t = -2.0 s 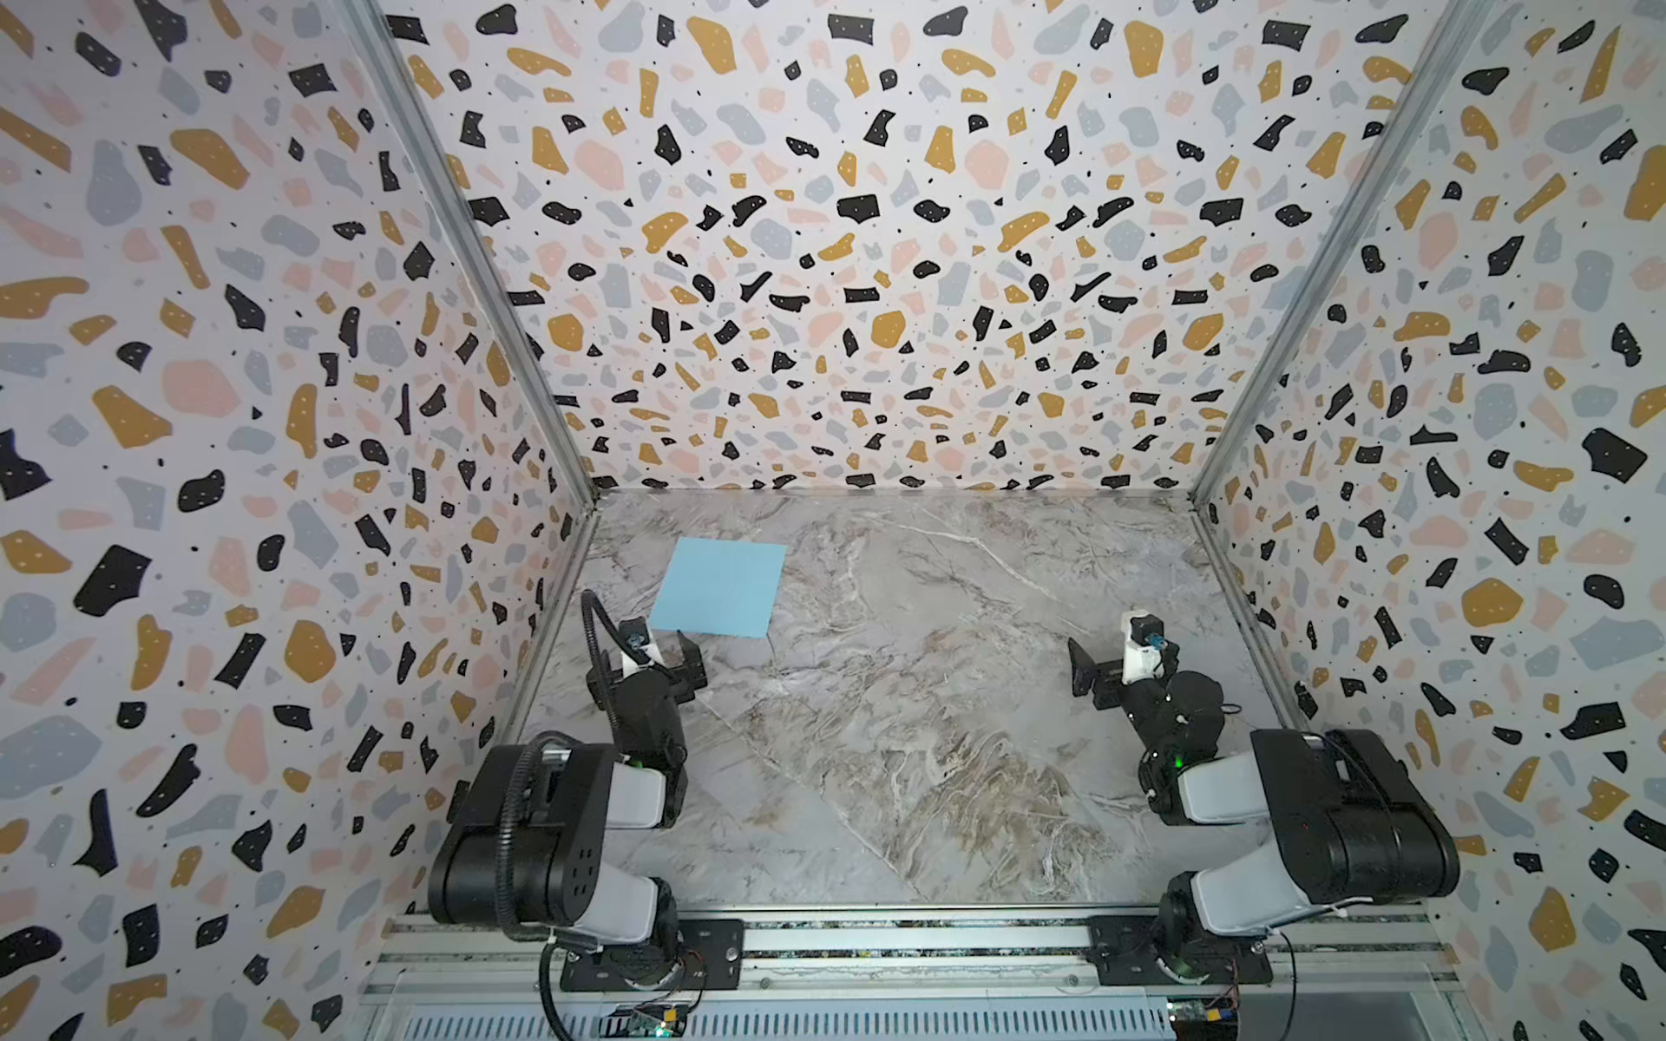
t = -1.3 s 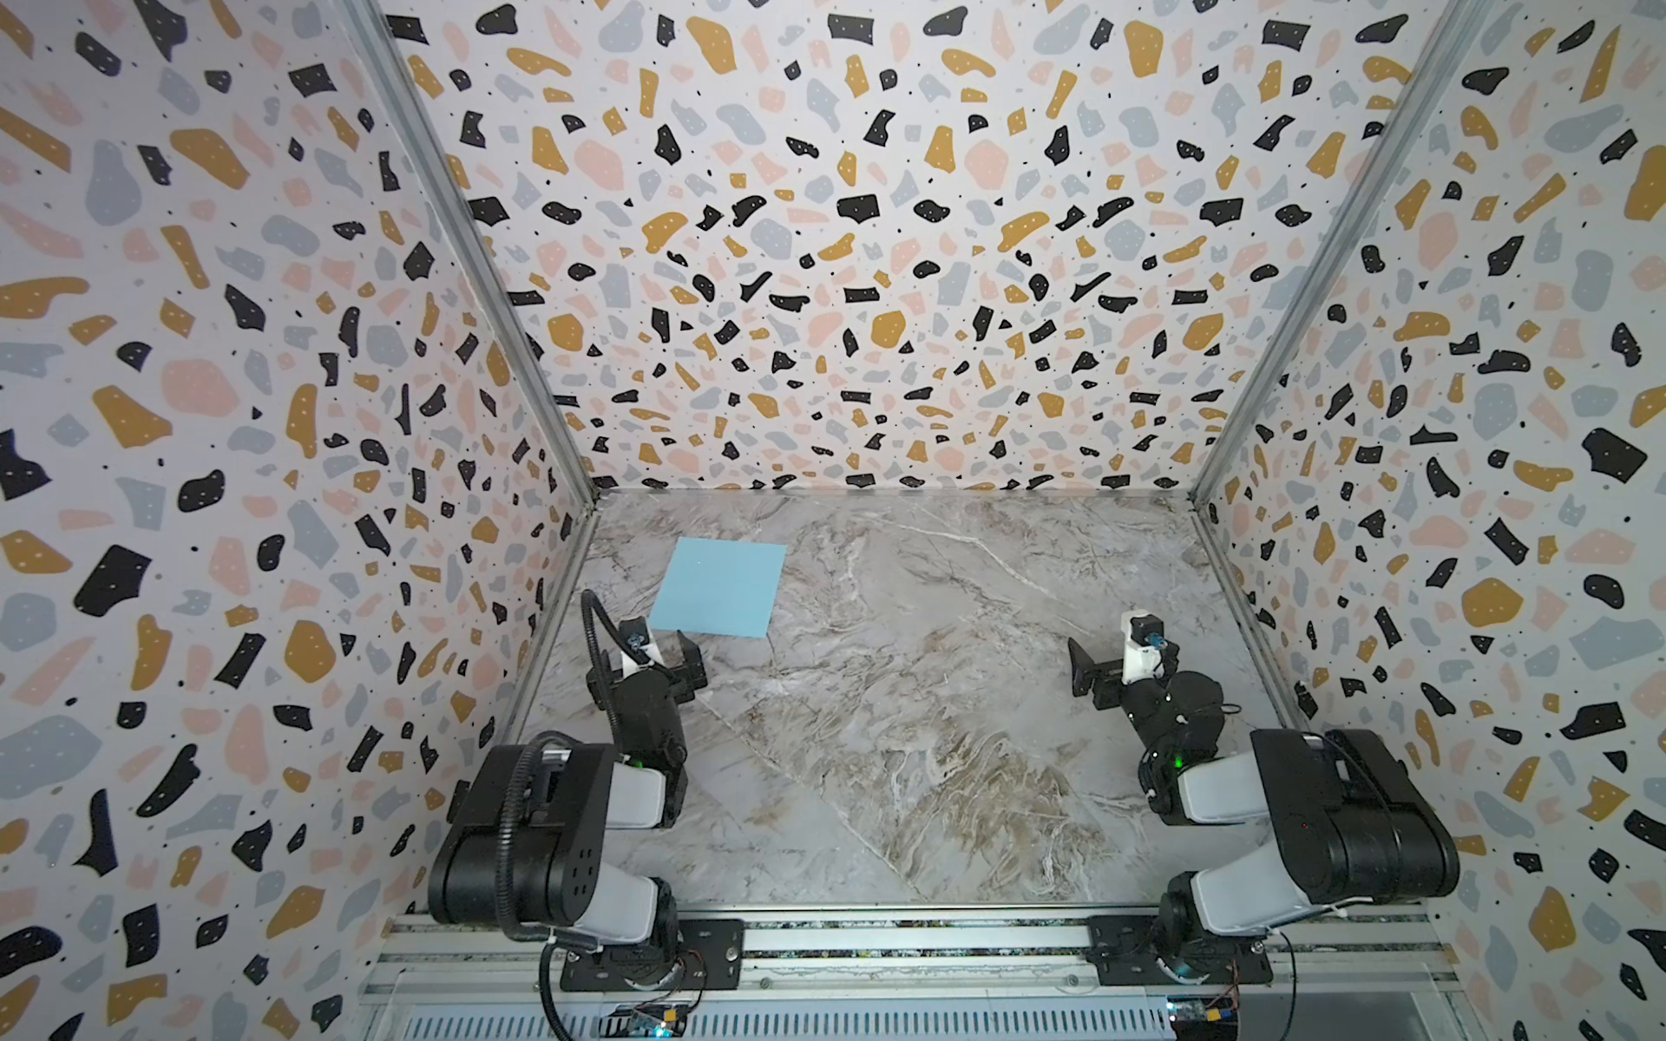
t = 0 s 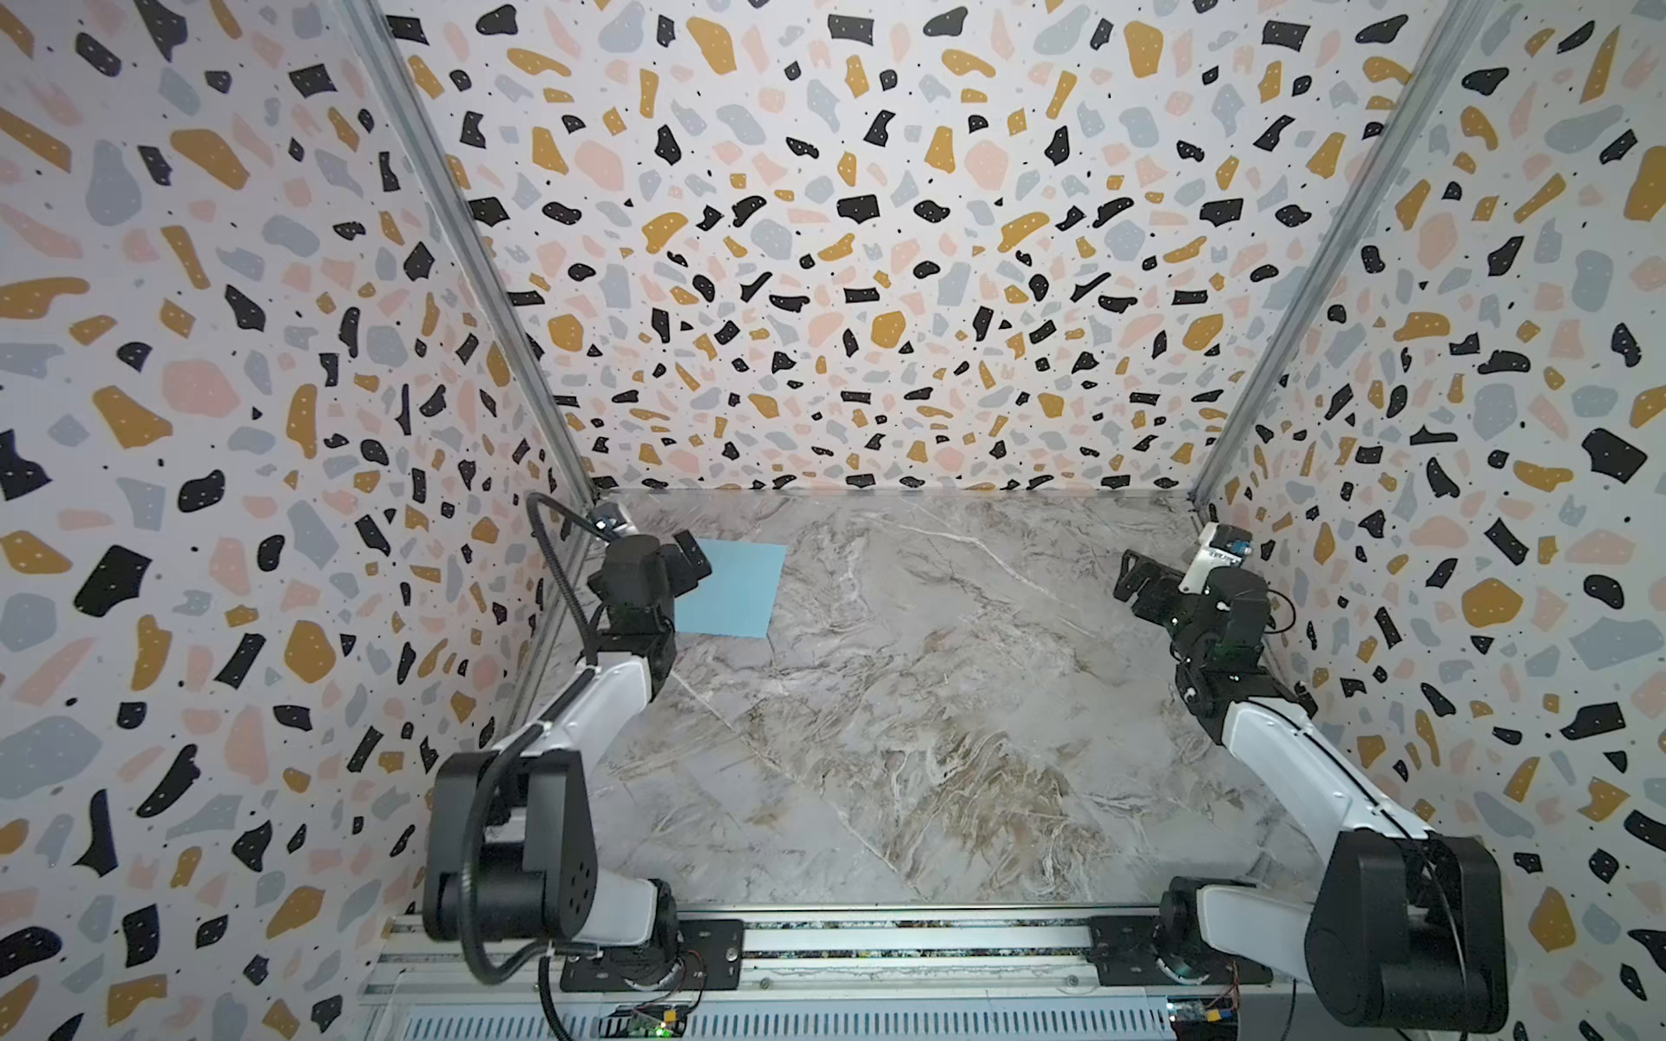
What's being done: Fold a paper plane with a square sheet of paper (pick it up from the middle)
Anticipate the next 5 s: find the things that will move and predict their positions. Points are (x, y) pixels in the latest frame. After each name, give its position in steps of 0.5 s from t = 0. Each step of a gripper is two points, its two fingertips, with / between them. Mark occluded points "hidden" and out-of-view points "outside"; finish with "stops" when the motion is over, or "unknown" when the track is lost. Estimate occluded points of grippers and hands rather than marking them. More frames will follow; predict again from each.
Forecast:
light blue paper sheet: (719, 588) (719, 588) (759, 622) (811, 663) (862, 705) (862, 703) (862, 701) (857, 696) (862, 694) (905, 676) (913, 679)
robot's left gripper: (622, 557)/(683, 530) (698, 580)/(743, 559) (716, 604)/(759, 586) (813, 677)/(859, 665) (863, 712)/(913, 704) (833, 695)/(878, 688) (837, 695)/(882, 688) (841, 693)/(885, 686) (857, 702)/(876, 698) (892, 673)/(903, 670) (898, 675)/(908, 671)
robot's right gripper: (1129, 551)/(1186, 572) (1079, 582)/(1124, 595) (1064, 595)/(1106, 609) (1048, 608)/(1089, 624) (977, 665)/(1016, 675) (901, 704)/(923, 708) (897, 708)/(918, 713) (886, 704)/(905, 708) (886, 705)/(904, 708) (938, 661)/(956, 666) (932, 670)/(941, 675)

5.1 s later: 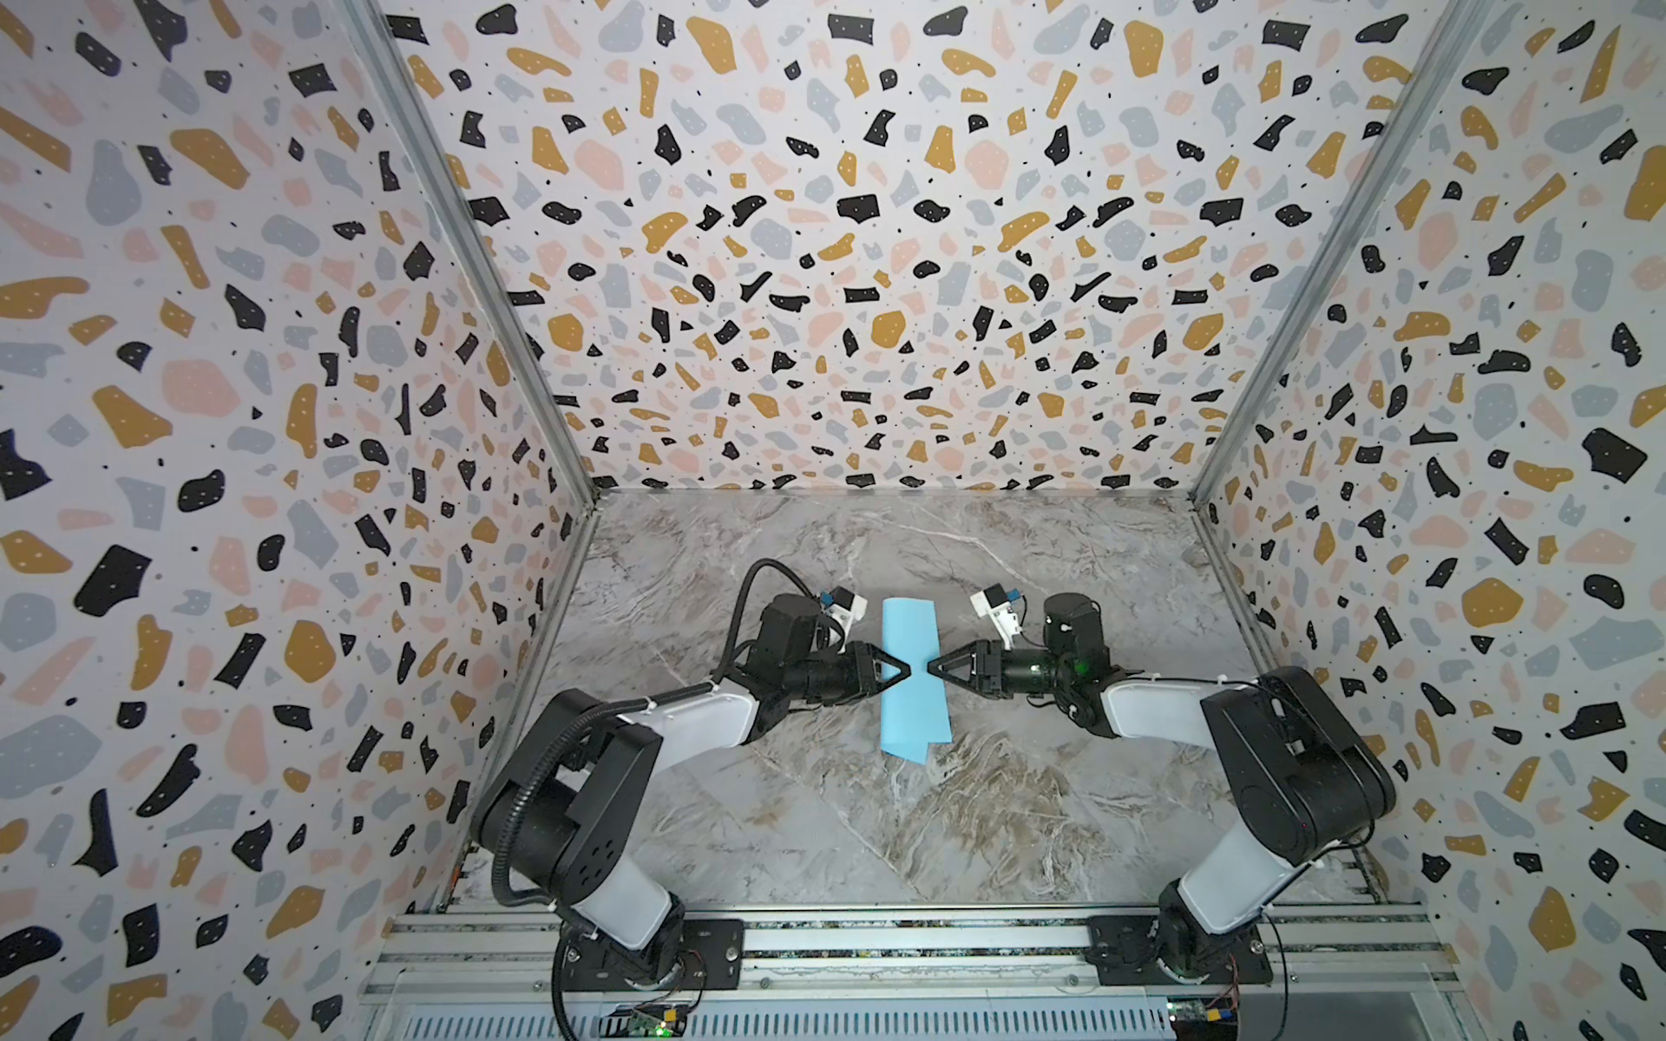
light blue paper sheet: (914, 679) (914, 679) (902, 690) (890, 700) stops
robot's left gripper: (898, 676)/(908, 672) (897, 679)/(907, 676) (876, 702)/(893, 695) (851, 703)/(883, 691) (842, 712)/(873, 702) stops
robot's right gripper: (932, 668)/(940, 673) (933, 667)/(934, 668) (918, 691)/(918, 691) (913, 698)/(913, 698) (899, 696)/(899, 696) (897, 698)/(905, 701) (917, 655)/(945, 655) (919, 663)/(954, 662) (920, 667)/(960, 665) (924, 669)/(959, 670) (921, 680)/(947, 682)

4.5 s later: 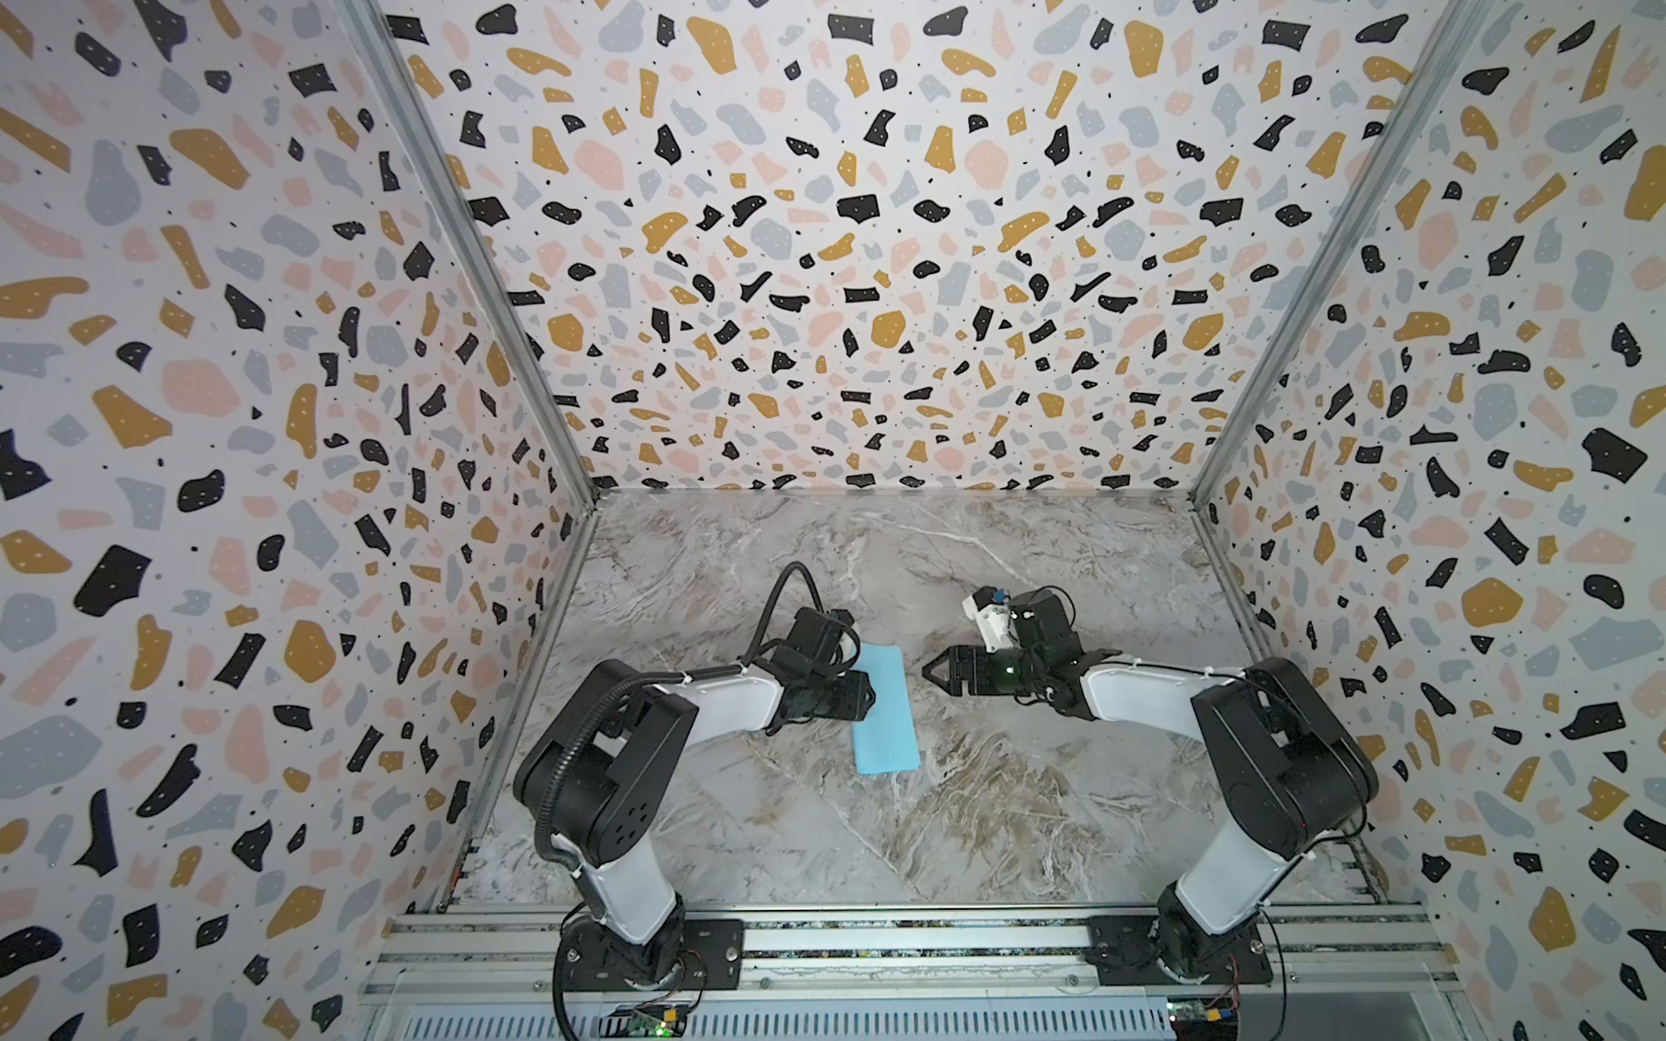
robot's right gripper: (924, 670)/(958, 671) (921, 680)/(947, 682) (922, 680)/(946, 682) (922, 681)/(946, 683) (918, 681)/(941, 682) (896, 700)/(904, 702) stops

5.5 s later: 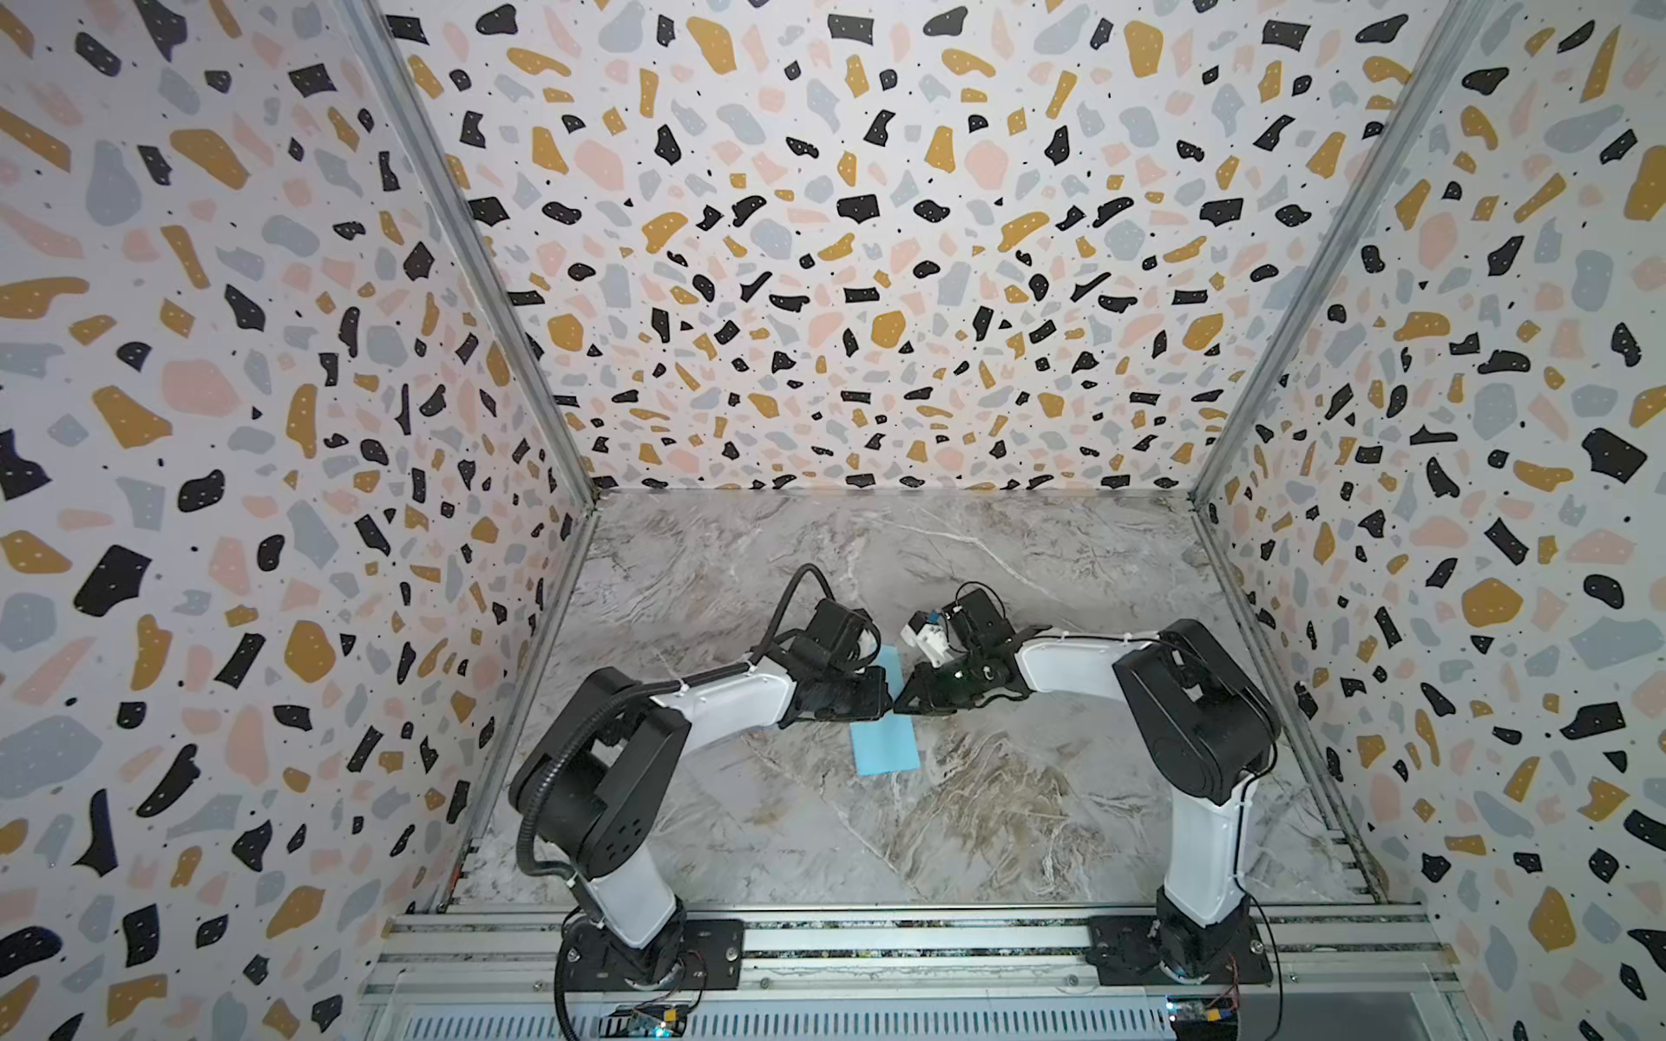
robot's left gripper: (882, 701)/(890, 701) (862, 713)/(869, 713) (838, 714)/(844, 714) (866, 715)/(871, 715) (845, 729)/(851, 729) (861, 716)/(865, 716) (852, 744)/(855, 744) (849, 742)/(852, 742) (856, 761)/(860, 761) (850, 745)/(854, 745) (858, 687)/(861, 687)

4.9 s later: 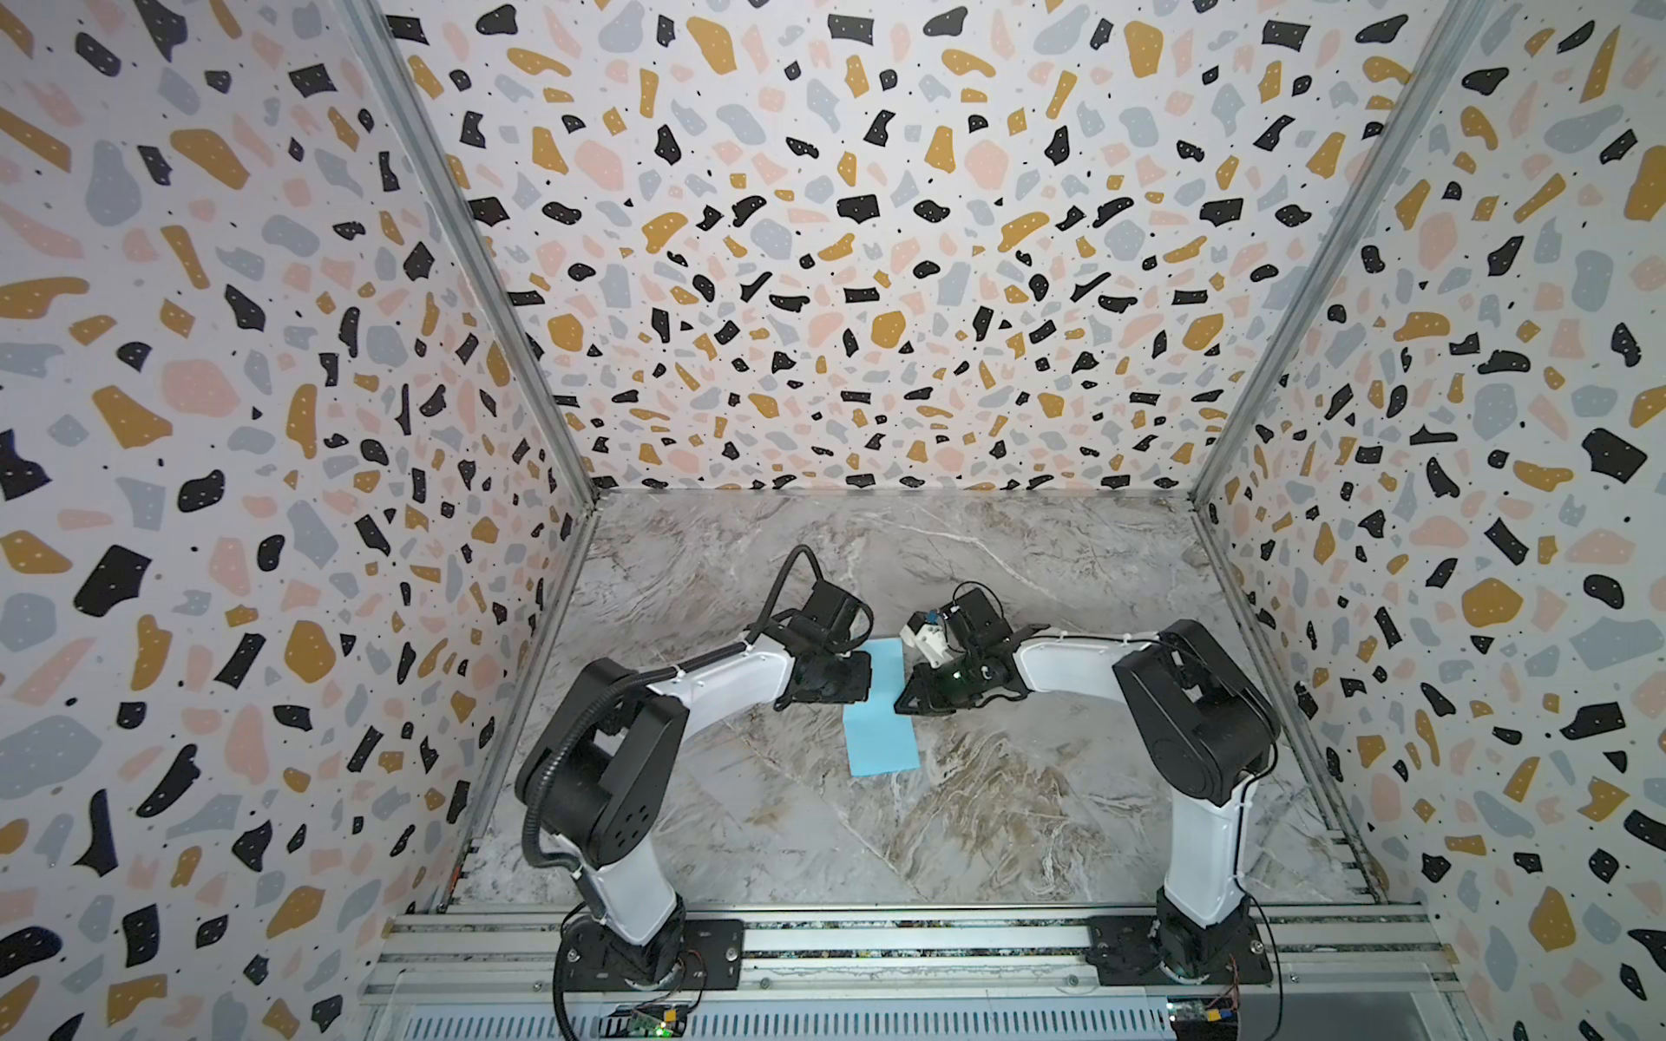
robot's left gripper: (859, 685)/(862, 685) (848, 691)/(849, 691) (846, 694)/(848, 694) (847, 694)/(848, 694) (848, 693)/(850, 693) (860, 671)/(864, 671) (823, 674)/(828, 674) (846, 660)/(850, 659) (832, 666)/(835, 666) stops
robot's right gripper: (898, 707)/(902, 707) (898, 707)/(902, 707) (897, 699)/(901, 699) (886, 667)/(893, 667) stops

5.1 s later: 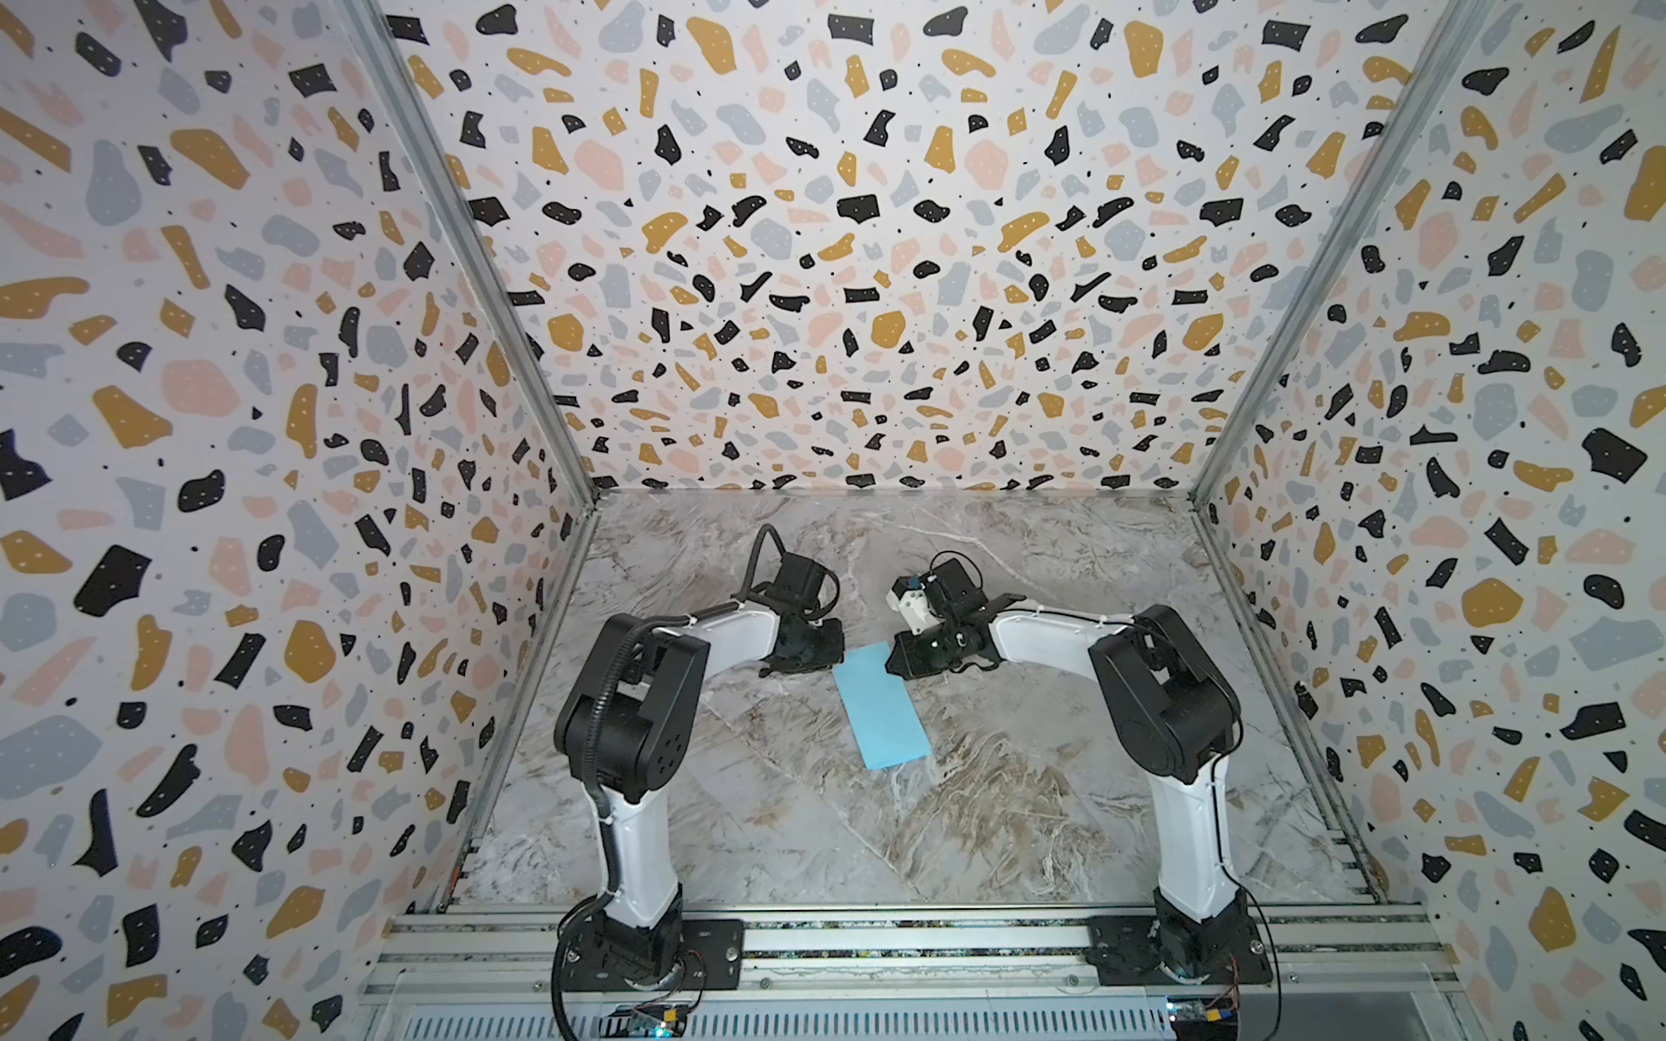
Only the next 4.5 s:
light blue paper sheet: (880, 703) (881, 703) (883, 703) (891, 710) (912, 721) stops
robot's left gripper: (828, 654)/(831, 653) (801, 659)/(815, 655) (751, 667)/(791, 652) (744, 673)/(790, 657) (821, 678)/(845, 671) (879, 700)/(884, 699) (878, 708)/(878, 708) stops
robot's right gripper: (890, 668)/(895, 668) (888, 667)/(896, 665) (858, 686)/(871, 680) (860, 737)/(869, 731) (891, 750)/(898, 744) (889, 739)/(894, 737) (893, 744)/(898, 743) (889, 739)/(894, 736) (889, 747)/(893, 745) (901, 763)/(904, 761)

